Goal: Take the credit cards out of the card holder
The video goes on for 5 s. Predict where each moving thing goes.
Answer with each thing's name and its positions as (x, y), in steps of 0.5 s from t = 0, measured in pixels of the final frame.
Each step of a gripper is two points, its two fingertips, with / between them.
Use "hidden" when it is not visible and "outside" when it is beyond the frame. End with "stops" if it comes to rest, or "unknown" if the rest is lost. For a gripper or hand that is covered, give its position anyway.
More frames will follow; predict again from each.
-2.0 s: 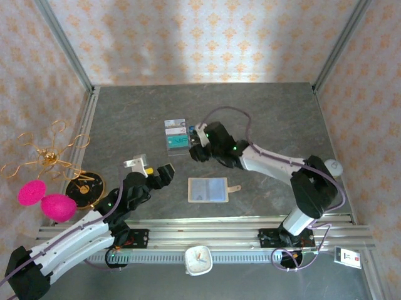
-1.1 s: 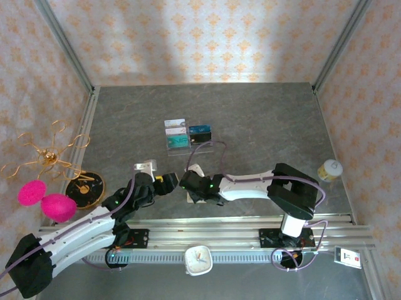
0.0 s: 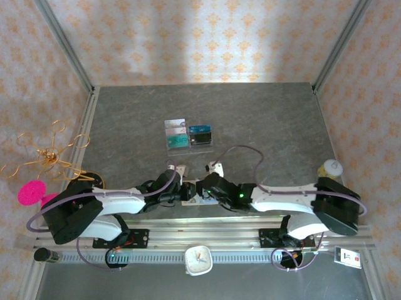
robot's left gripper: (195, 189)/(197, 189) (209, 188)/(213, 189) (187, 181)/(189, 181) (187, 188)/(187, 188) (188, 188)/(188, 188) (188, 188)/(188, 188) (188, 188)/(188, 188) (188, 188)/(188, 188) (189, 188)/(189, 188) (187, 189)/(187, 189) (191, 192)/(191, 192)
robot's right gripper: (199, 183)/(205, 182) (211, 179)/(217, 179) (195, 184)/(198, 184) (196, 189)/(198, 188) (197, 189)/(201, 189) (200, 190)/(201, 190) (205, 189)/(205, 189) (201, 192)/(202, 192) (200, 193)/(200, 193) (205, 190)/(205, 190) (202, 190)/(205, 190)

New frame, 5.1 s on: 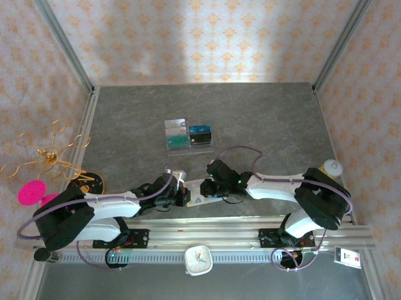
beige card holder: (204, 191) (204, 191) (206, 190) (208, 189) (209, 188) (212, 188) (215, 188) (216, 187) stops
white credit card: (197, 193) (197, 193) (199, 191) (200, 190) (201, 190) (204, 189) (207, 189) (208, 188) (210, 188) stops
robot's left gripper: (191, 195)/(191, 195) (191, 195)/(191, 195) (190, 194)/(190, 194) (187, 193)/(187, 193) (195, 188)/(198, 188) (195, 188)/(200, 189) (197, 188)/(198, 188) (192, 189)/(197, 190) (196, 183)/(203, 184) (207, 185)/(208, 185) (206, 186)/(206, 186)
robot's right gripper: (202, 190)/(205, 190) (202, 194)/(204, 194) (203, 194)/(203, 194) (209, 191)/(209, 191) (205, 187)/(209, 187) (208, 184)/(212, 184) (207, 187)/(211, 187) (210, 188)/(213, 189) (215, 185)/(220, 185) (217, 181)/(221, 181) (215, 179)/(219, 179)

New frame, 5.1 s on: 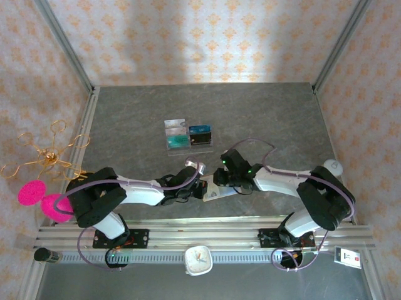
robot's right gripper: (215, 179)/(218, 179) (214, 181)/(217, 181) (216, 181)/(219, 181) (217, 182)/(217, 182) (223, 185)/(223, 185) (217, 183)/(219, 184) (215, 185)/(217, 185) (214, 186)/(216, 186) (219, 186)/(219, 186) (224, 187)/(224, 187) (224, 187)/(224, 187)

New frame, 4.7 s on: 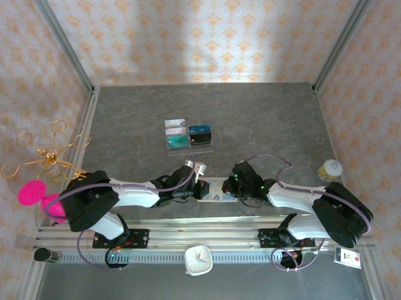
white credit card: (217, 189) (218, 189) (225, 186) (207, 159) (190, 131) (183, 125) (177, 122) (173, 121) (174, 122) stops
robot's left gripper: (209, 186)/(210, 186) (212, 189)/(212, 189) (213, 190)/(213, 190) (194, 162)/(204, 163) (160, 162)/(179, 161) (148, 164)/(170, 161) (143, 162)/(165, 158) (141, 161)/(164, 158) (140, 161)/(163, 157) (141, 161)/(164, 158) (145, 161)/(166, 157)
robot's right gripper: (224, 187)/(224, 187) (221, 186)/(224, 187) (227, 183)/(227, 183) (224, 152)/(224, 152) (195, 134)/(195, 134) (182, 123)/(182, 123) (175, 114)/(175, 114) (174, 119)/(174, 119) (176, 119)/(176, 119) (177, 121)/(177, 120) (169, 119)/(172, 112)

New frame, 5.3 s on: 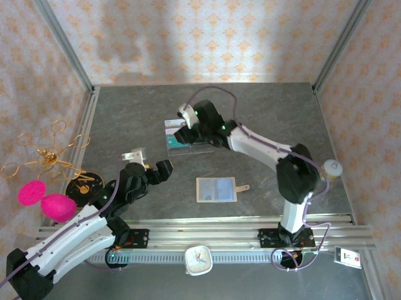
beige card holder: (217, 190) (217, 190) (216, 190) (206, 190) (202, 191) stops
white credit card: (207, 190) hidden hidden hidden (192, 191) (192, 191) (192, 191) (192, 191) (193, 191) (195, 191) (198, 191)
robot's left gripper: (148, 165)/(168, 161) (158, 175)/(172, 171) (165, 177)/(176, 175) (182, 184)/(185, 184) (196, 188)/(196, 188) (207, 193)/(210, 193) (187, 180)/(187, 180) (185, 187)/(185, 187) (185, 188)/(185, 188) (185, 188)/(185, 188) (187, 184)/(187, 184)
robot's right gripper: (176, 134)/(182, 129) (201, 188)/(209, 185) (203, 191)/(206, 190) (199, 188)/(199, 188) (199, 186)/(203, 185) (208, 176)/(213, 176) (196, 182)/(200, 182) (195, 187)/(199, 187) (197, 190)/(201, 190) (200, 190)/(200, 190) (206, 189)/(206, 189)

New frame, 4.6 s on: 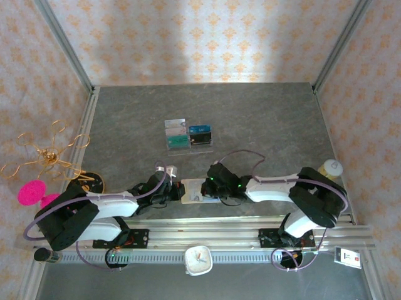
white credit card: (195, 191) (198, 191) (200, 191) (201, 191) (203, 172) (190, 136) (178, 122) (175, 118) (174, 119) (174, 122) (175, 122)
robot's left gripper: (185, 188)/(185, 188) (192, 183)/(192, 183) (194, 190)/(194, 190) (195, 191)/(195, 191) (192, 184)/(200, 184) (167, 167)/(184, 166) (152, 174)/(170, 170) (143, 172)/(161, 166) (143, 172)/(161, 167) (143, 173)/(162, 167) (151, 164)/(170, 159)
robot's right gripper: (203, 189)/(203, 189) (207, 190)/(207, 190) (205, 189)/(207, 190) (205, 189)/(205, 189) (209, 173)/(209, 173) (195, 138)/(195, 138) (181, 121)/(181, 121) (175, 114)/(175, 114) (178, 117)/(178, 117) (176, 123)/(178, 116) (184, 122)/(193, 112)

